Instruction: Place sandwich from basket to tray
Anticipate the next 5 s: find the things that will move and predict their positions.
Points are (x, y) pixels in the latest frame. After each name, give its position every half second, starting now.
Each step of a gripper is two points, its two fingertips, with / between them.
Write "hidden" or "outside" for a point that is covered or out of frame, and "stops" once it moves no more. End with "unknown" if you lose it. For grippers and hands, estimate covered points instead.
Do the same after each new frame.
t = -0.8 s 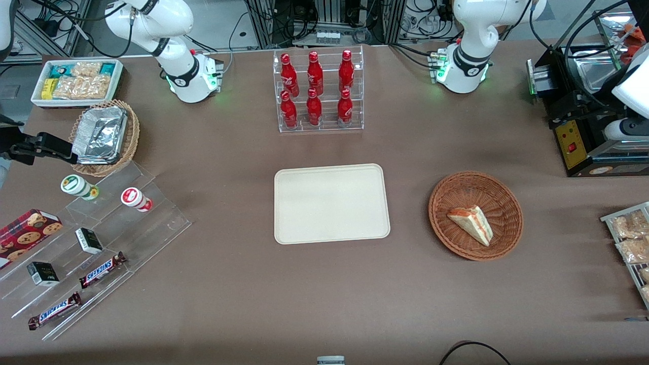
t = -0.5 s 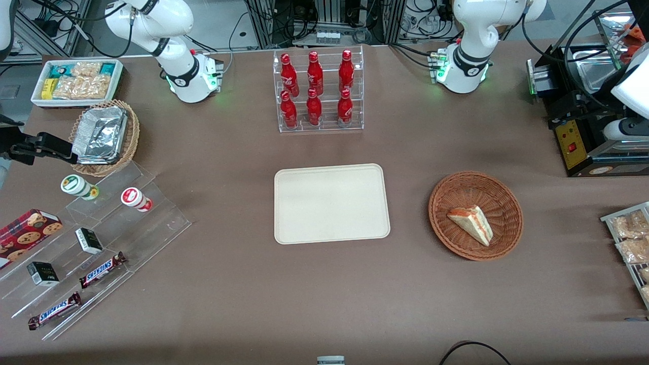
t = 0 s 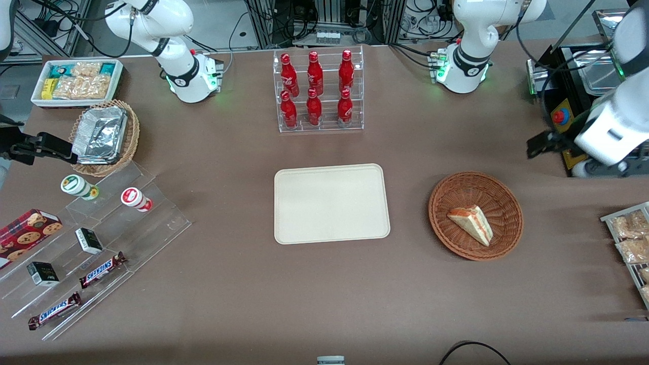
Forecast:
triangular sandwich: (472, 223) (472, 223) (472, 223) (472, 223) (472, 223) (471, 223) (470, 223) (460, 205) (405, 193) (345, 196) (334, 201)
gripper: (529, 156)/(569, 154) (493, 198)/(520, 185) (479, 208)/(499, 191) (470, 215)/(490, 198) (467, 221)/(485, 204) (463, 222)/(479, 208) (465, 222)/(471, 216) (473, 190)/(477, 187) (395, 174)/(401, 173) (340, 181)/(345, 180) (325, 191)/(330, 190)

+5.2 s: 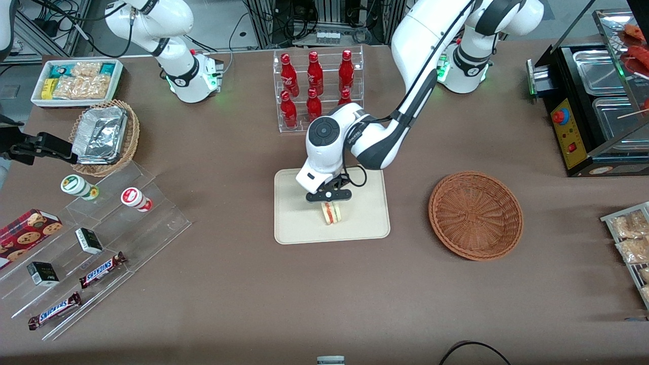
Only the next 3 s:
gripper: (325, 191)/(330, 191) (325, 187)/(330, 187) (319, 187)/(341, 186) (371, 180)/(404, 171) (453, 166)/(491, 158) (527, 151)/(569, 147) (537, 143)/(580, 142)

